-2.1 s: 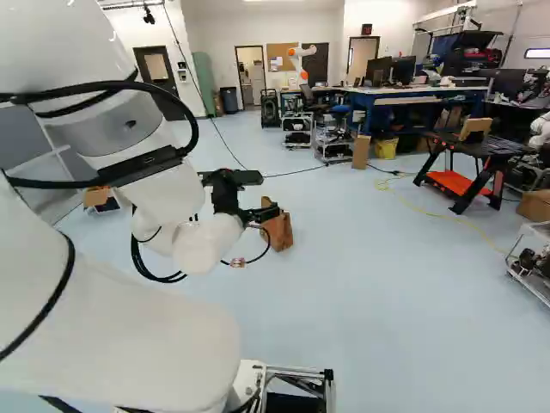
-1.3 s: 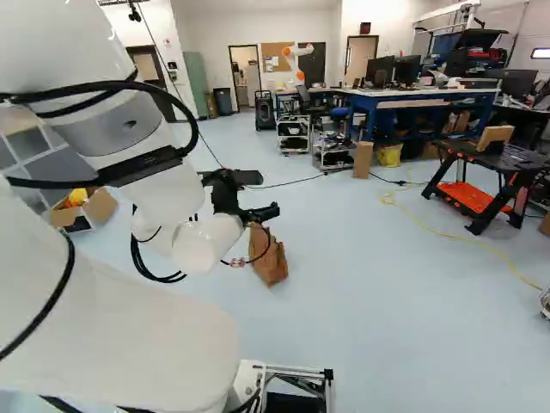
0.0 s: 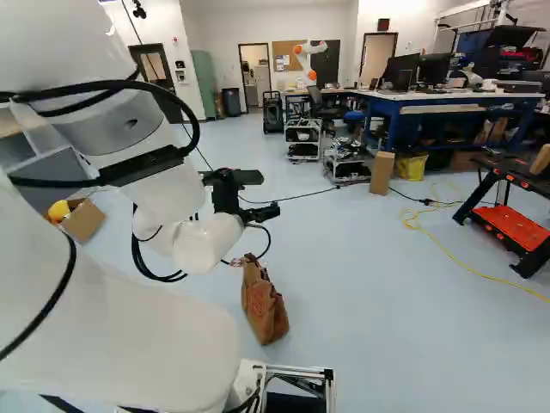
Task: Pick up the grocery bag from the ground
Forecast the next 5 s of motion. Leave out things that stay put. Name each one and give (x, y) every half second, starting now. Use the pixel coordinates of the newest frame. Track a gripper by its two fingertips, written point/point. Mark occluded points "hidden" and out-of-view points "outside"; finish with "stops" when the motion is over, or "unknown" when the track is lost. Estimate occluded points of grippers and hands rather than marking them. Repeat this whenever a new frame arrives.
black two-finger gripper: (225, 205)/(278, 208) (227, 202)/(280, 205) (231, 202)/(282, 205) (235, 208)/(282, 209) (239, 217)/(282, 217) (244, 228)/(281, 225) (248, 240)/(280, 233) (252, 255)/(281, 246) (252, 265)/(280, 256) (251, 271)/(277, 260) (252, 277)/(277, 266)

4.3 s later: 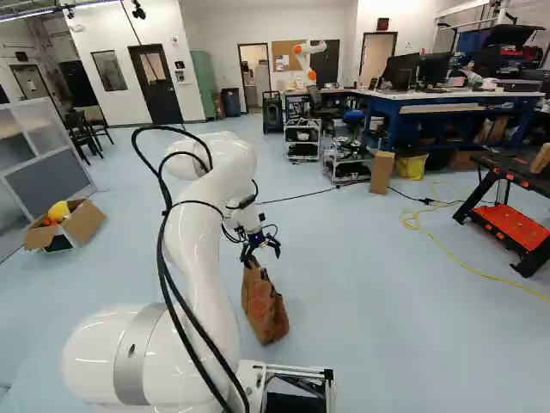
brown paper grocery bag: (263, 302) (263, 302) (263, 302) (263, 302) (265, 303) (266, 304) (265, 302) (262, 295) (255, 282) (246, 265) (237, 248)
black two-finger gripper: (250, 268)/(278, 258) (251, 275)/(277, 264) (252, 281)/(277, 270) (252, 285)/(277, 275) (260, 282)/(269, 278) (262, 281)/(267, 279) (262, 278)/(267, 276) (260, 272)/(265, 271) (254, 261)/(259, 260) (246, 247)/(251, 245) (238, 232)/(244, 231)

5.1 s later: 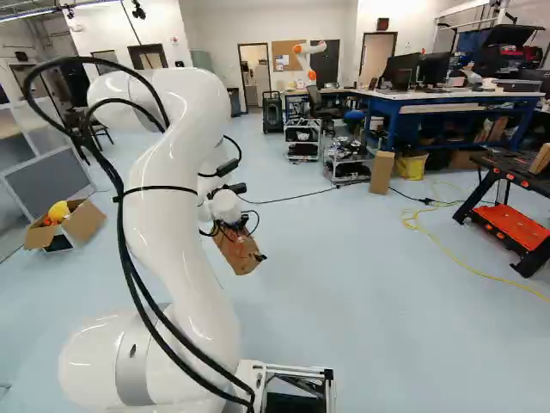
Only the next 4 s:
brown paper grocery bag: (236, 244) (231, 225) (227, 224) (228, 223) (234, 219) (245, 216) (254, 218) (261, 220) (263, 220)
black two-finger gripper: (237, 228)/(242, 227) (232, 209)/(237, 208) (229, 205)/(234, 205) (229, 204)/(235, 204) (235, 203)/(240, 203) (242, 203)/(247, 203) (247, 204)/(252, 204) (251, 206)/(256, 206) (252, 207)/(257, 207)

